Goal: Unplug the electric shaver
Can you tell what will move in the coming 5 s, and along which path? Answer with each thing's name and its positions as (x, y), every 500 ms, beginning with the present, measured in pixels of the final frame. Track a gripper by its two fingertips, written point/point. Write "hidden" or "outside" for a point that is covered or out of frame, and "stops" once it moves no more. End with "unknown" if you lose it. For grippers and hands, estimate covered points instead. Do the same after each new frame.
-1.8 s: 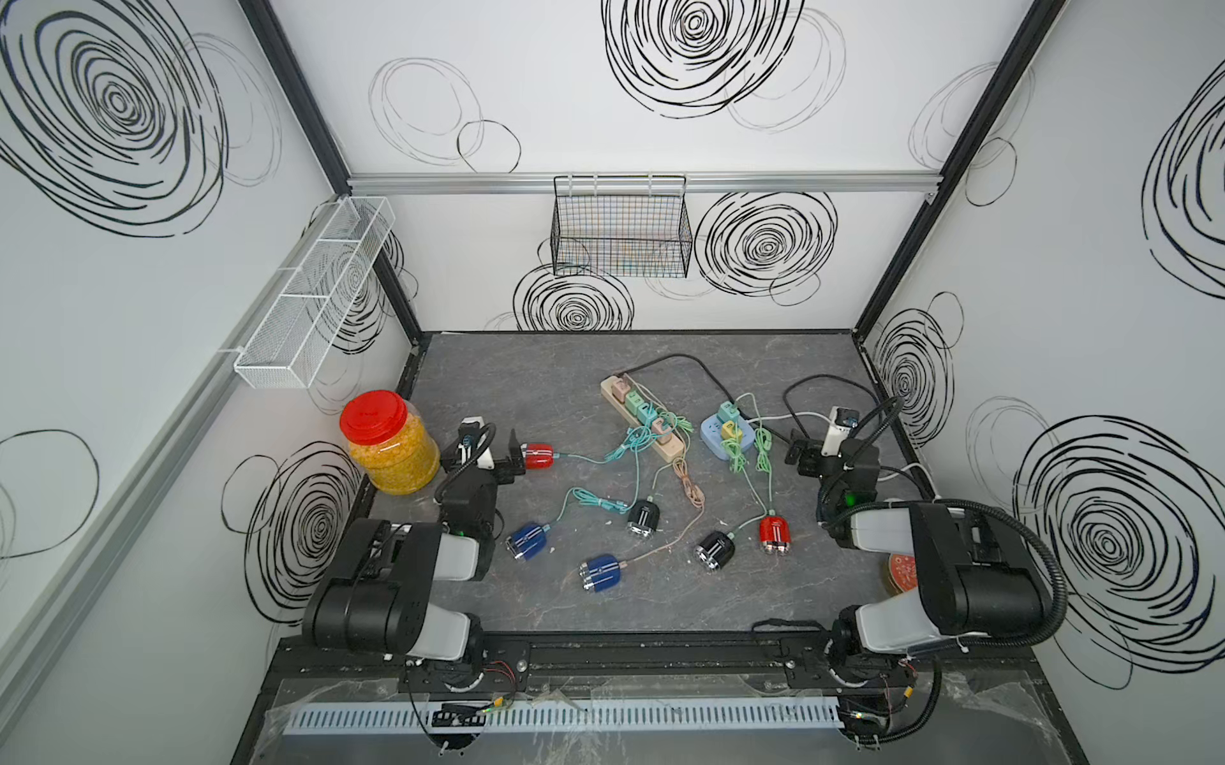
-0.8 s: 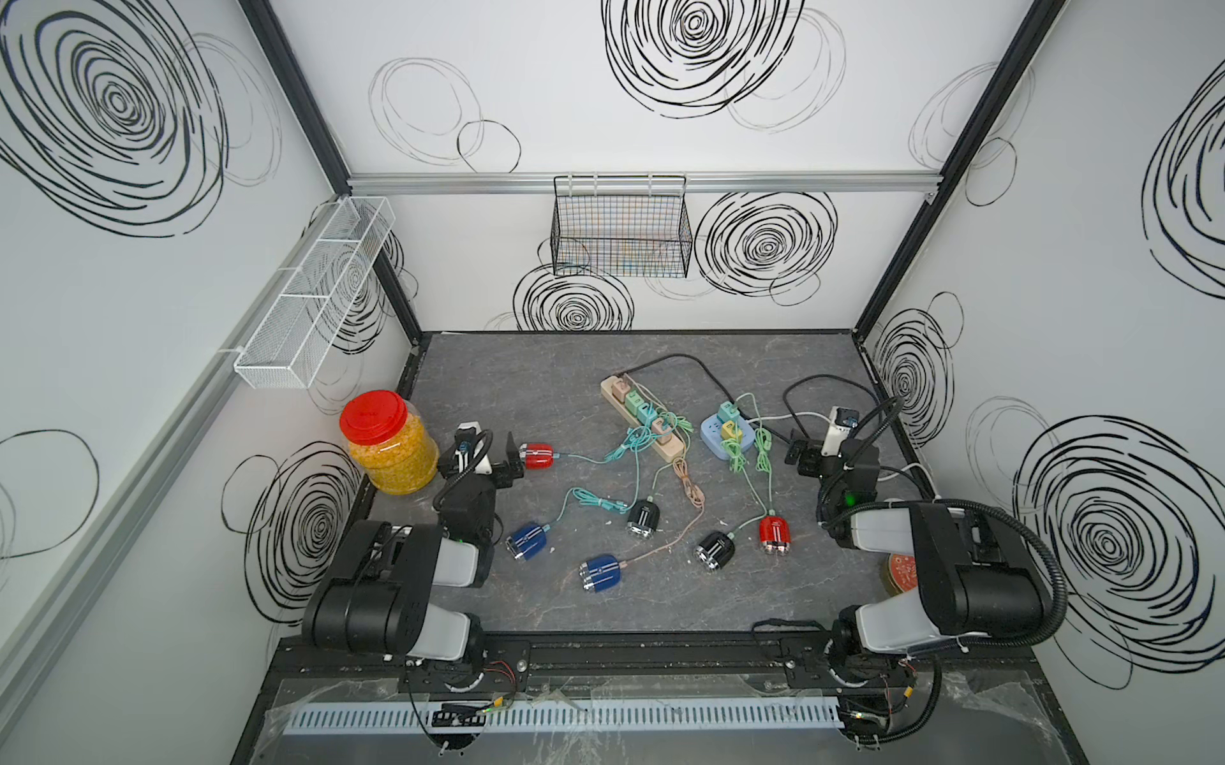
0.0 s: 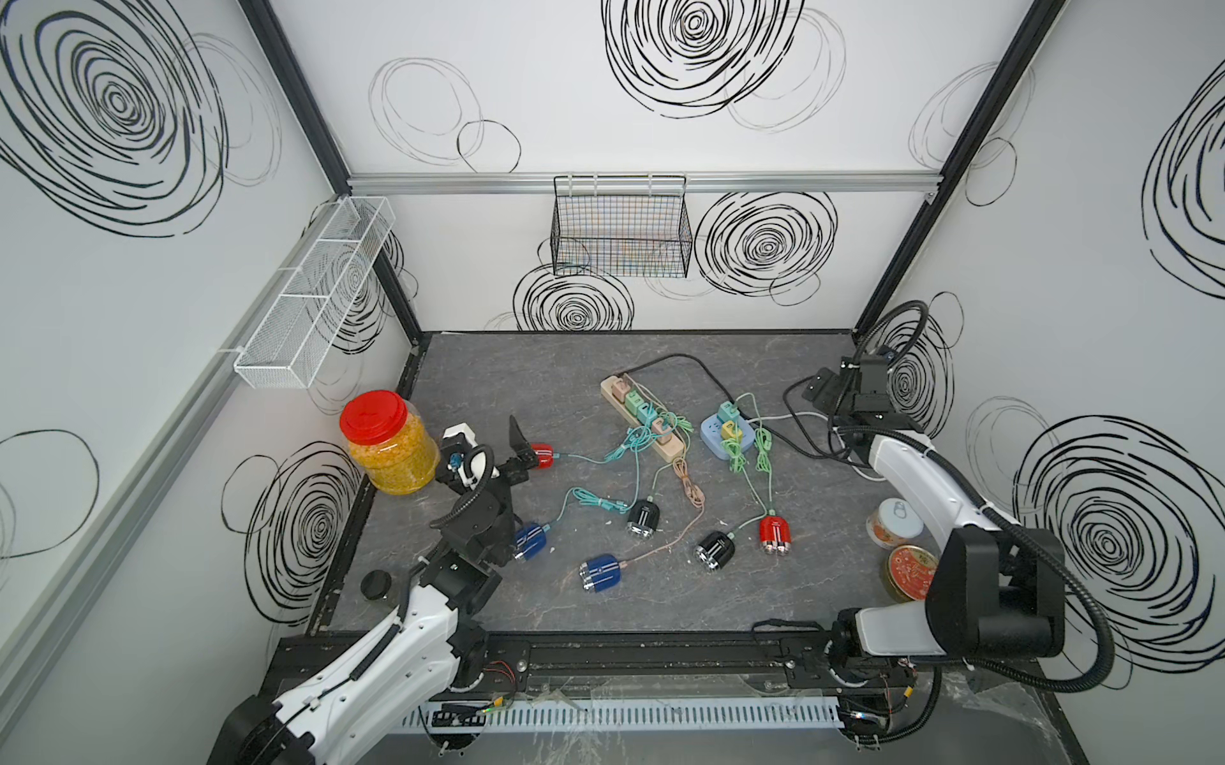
red electric shaver: (538, 455) (538, 455) (538, 455) (538, 455) (538, 455) (538, 467) (541, 479) (543, 488) (542, 492) hidden hidden
robot's left gripper: (457, 436)/(510, 417) (483, 435)/(537, 424) (492, 445)/(533, 435) (500, 435)/(536, 430) (506, 431)/(539, 428) (497, 450)/(529, 446) (495, 477)/(530, 471) (507, 426)/(547, 433) (522, 465)/(552, 486) (516, 472)/(551, 498) (530, 475)/(563, 496)
robot's right gripper: (821, 379)/(865, 406) (738, 384)/(783, 392) (672, 430)/(712, 429) (661, 437)/(702, 435) (662, 439)/(703, 437) (662, 443)/(702, 440) stops

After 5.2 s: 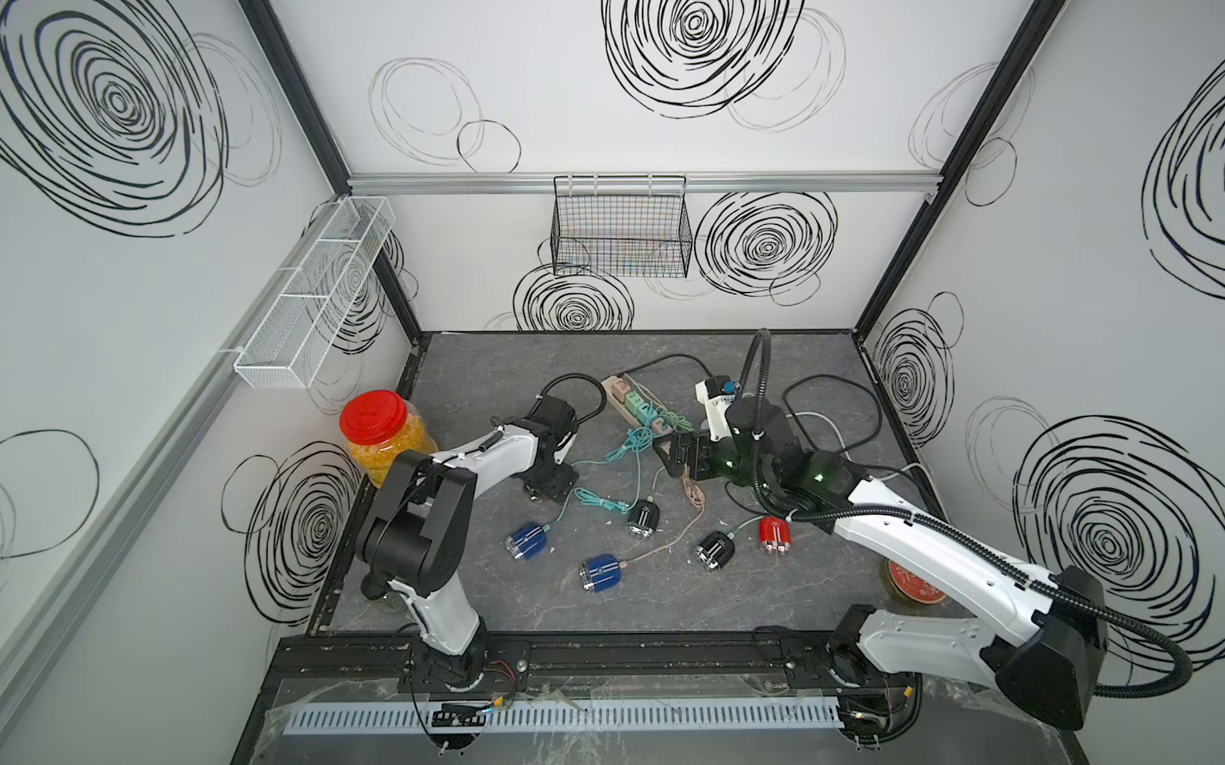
robot's left gripper: (529, 474)/(562, 493) (533, 478)/(563, 495) (539, 483)/(561, 496) (537, 487)/(561, 499) (544, 457)/(569, 469) (552, 457)/(577, 471) (556, 456)/(580, 470) (558, 457)/(582, 471) (557, 458)/(582, 472) (564, 457)/(588, 472) (570, 453)/(593, 468)
robot's right gripper: (654, 444)/(694, 439) (651, 444)/(691, 439) (651, 442)/(690, 438) (642, 454)/(677, 452) (611, 464)/(633, 473) (580, 434)/(593, 445) (575, 435)/(584, 444) (572, 433)/(575, 436) (575, 433)/(575, 434) (586, 433)/(587, 433) (594, 427)/(595, 428)

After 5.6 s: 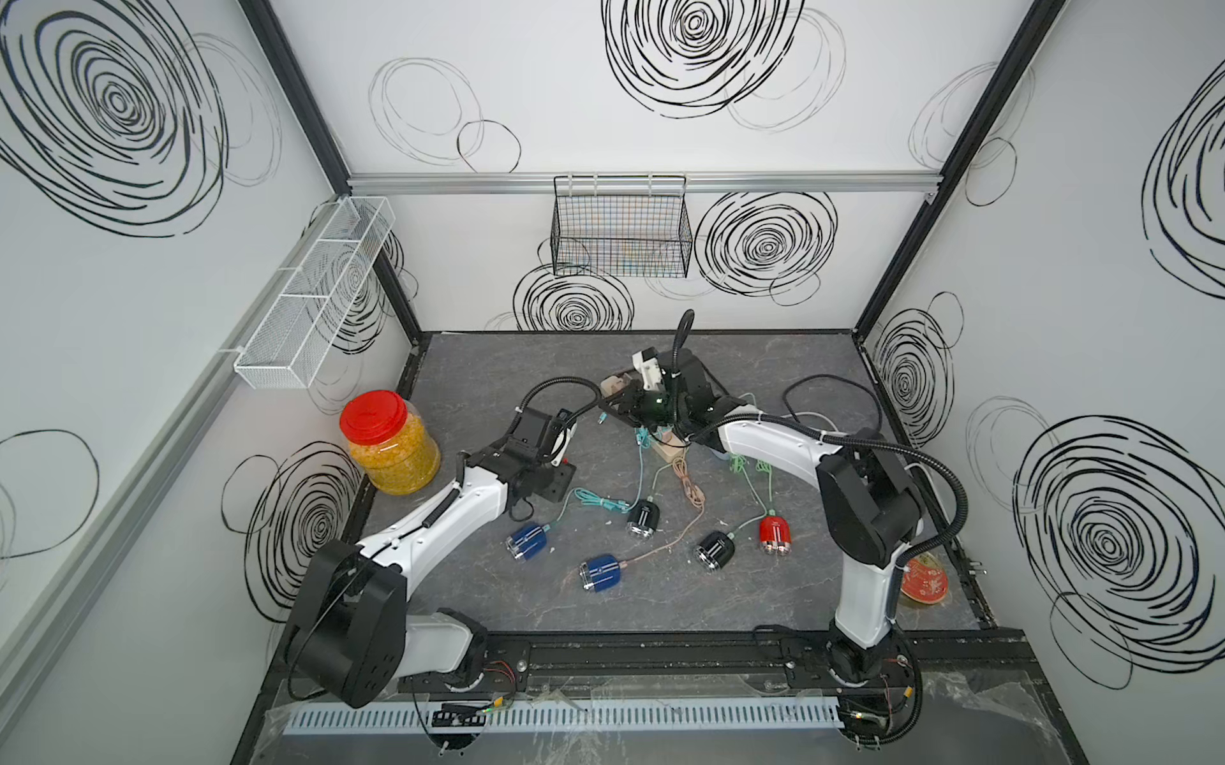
robot's left gripper: (541, 465)/(566, 478) (500, 474)/(526, 481) (493, 471)/(519, 477) (493, 474)/(519, 480) (493, 478)/(519, 484) (495, 477)/(521, 484) (495, 477)/(521, 483) (488, 474)/(524, 483) (487, 451)/(529, 458) (505, 422)/(553, 424) (573, 389)/(615, 385)
robot's right gripper: (601, 405)/(602, 405) (567, 433)/(568, 434) (547, 444)/(548, 444) (544, 455)/(545, 455) (542, 458)/(545, 460) (539, 462)/(546, 465) (544, 465)/(553, 469) (547, 463)/(555, 467) (552, 439)/(570, 445) (609, 424)/(635, 427) (683, 431)/(712, 436)

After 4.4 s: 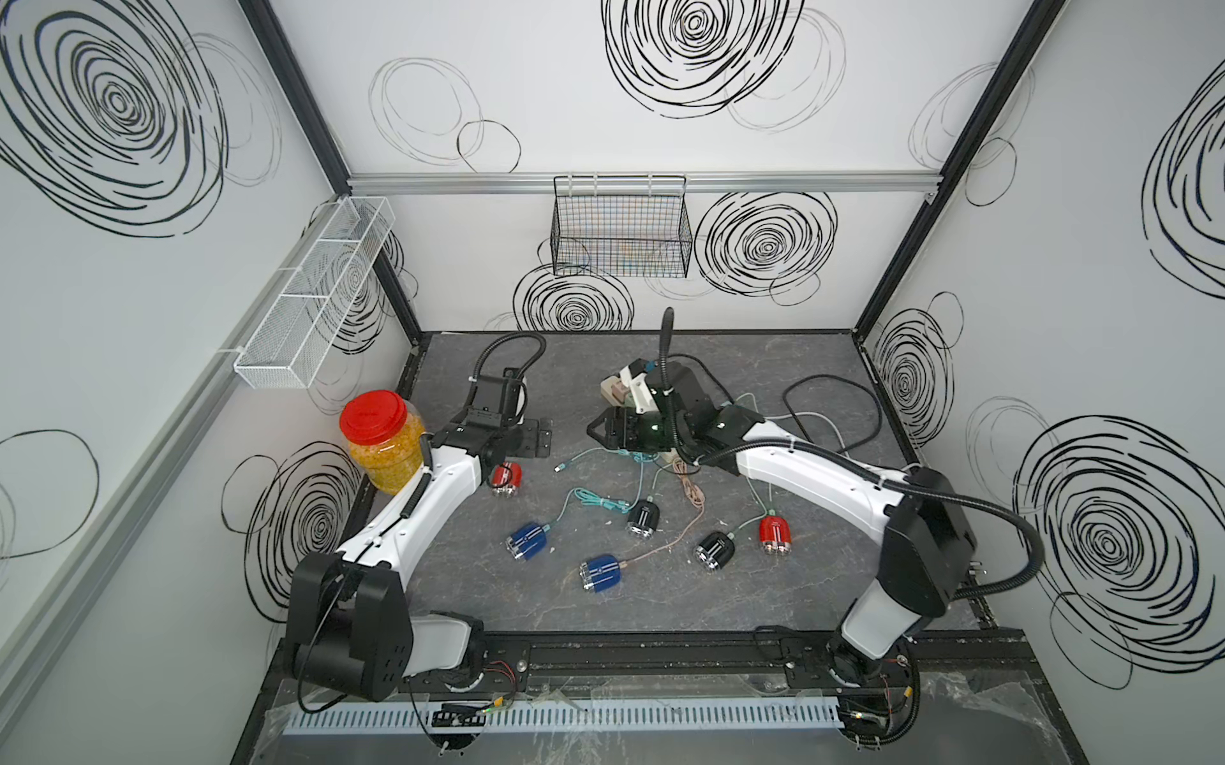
robot's left gripper: (496, 430)/(545, 434) (563, 393)/(608, 390) (593, 380)/(622, 375) (597, 387)/(622, 386) (601, 409)/(632, 409) (604, 411)/(635, 412) (613, 393)/(646, 394) stops
robot's right gripper: (588, 429)/(613, 433) (677, 425)/(709, 430) (686, 449)/(708, 452) (690, 464)/(711, 468) (686, 466)/(709, 471) (683, 467)/(705, 472) (676, 459)/(698, 464) (674, 457)/(696, 462) (671, 451)/(690, 455) (662, 445)/(675, 447) (657, 440)/(670, 440)

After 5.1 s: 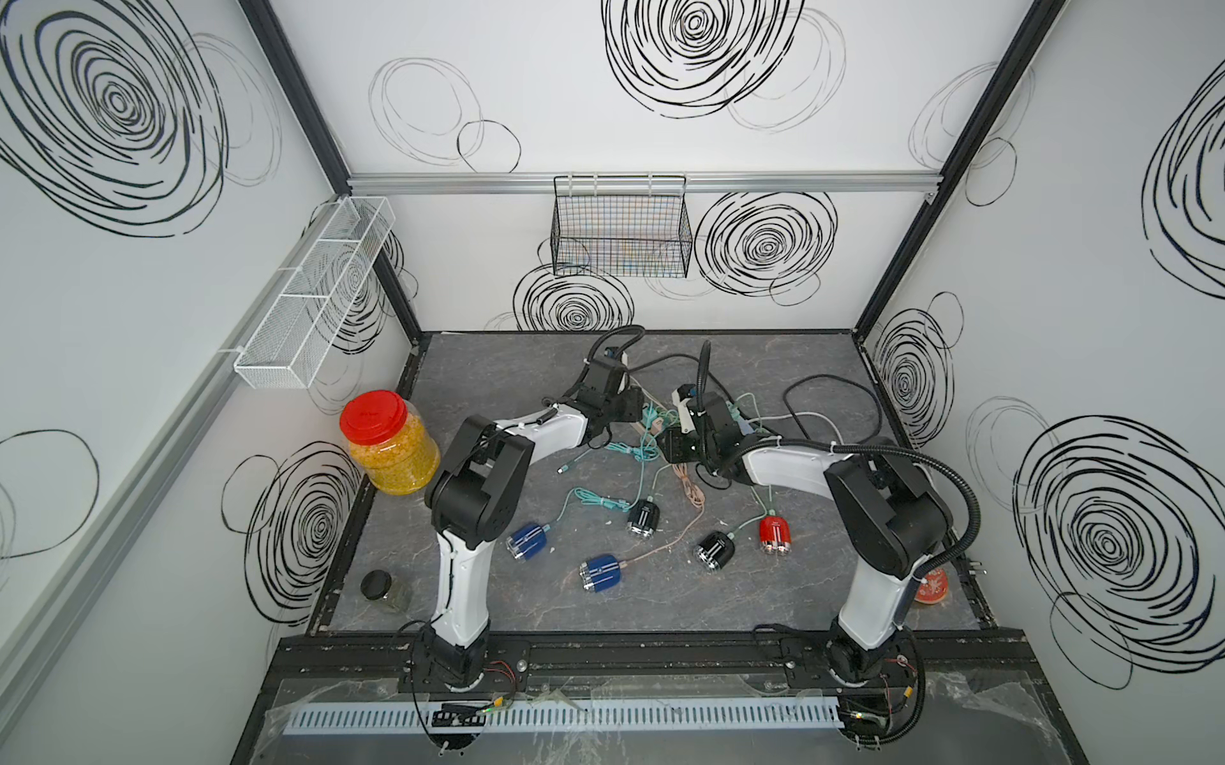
robot's right gripper: (656, 441)/(669, 440) (652, 439)/(668, 435) (652, 435)/(663, 432) (649, 438)/(660, 433) (651, 437)/(662, 432) (653, 436)/(663, 433) (650, 438)/(661, 433) (651, 437)/(662, 433) (655, 435)/(665, 432) (654, 436)/(665, 431) (661, 420)/(673, 416)

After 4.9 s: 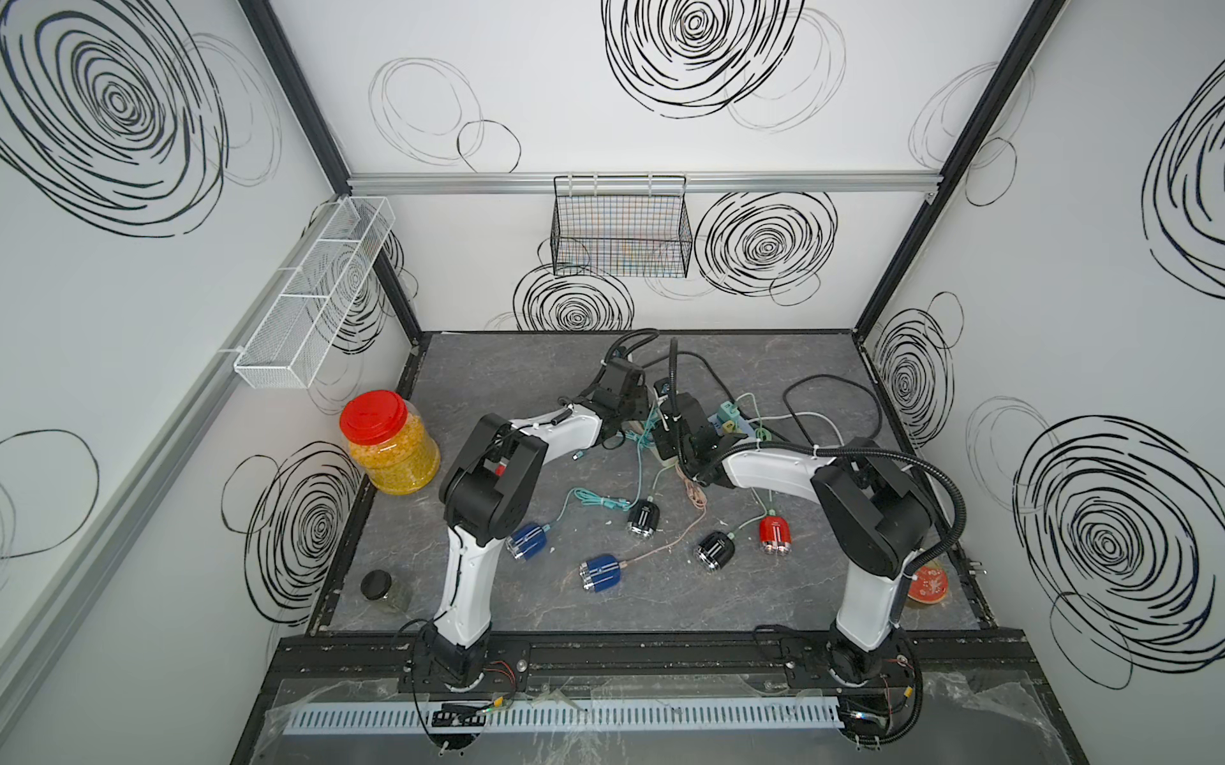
teal charging cable: (641, 436) (644, 430) (640, 438) (642, 441) (644, 436) (646, 426) (621, 416) (561, 409) (528, 361) (511, 409) (524, 423)
pink charger plug: hidden hidden hidden hidden hidden hidden (639, 379) (572, 379) (547, 342) (528, 402) hidden
robot's left gripper: (625, 401)/(646, 401) (613, 405)/(642, 404) (596, 417)/(631, 416) (591, 417)/(632, 417) (587, 419)/(628, 418) (586, 412)/(627, 411) (534, 428)/(576, 420) (463, 429)/(506, 407) (463, 447)/(504, 423) stops
robot's right gripper: (661, 424)/(672, 419) (656, 418)/(668, 414) (656, 432)/(668, 428) (667, 462)/(678, 458) (668, 420)/(679, 417) (671, 412)/(683, 408) (633, 386)/(646, 379) (568, 390)/(579, 386) (539, 348)/(548, 348) (522, 407)/(531, 407) (540, 426)/(550, 424)

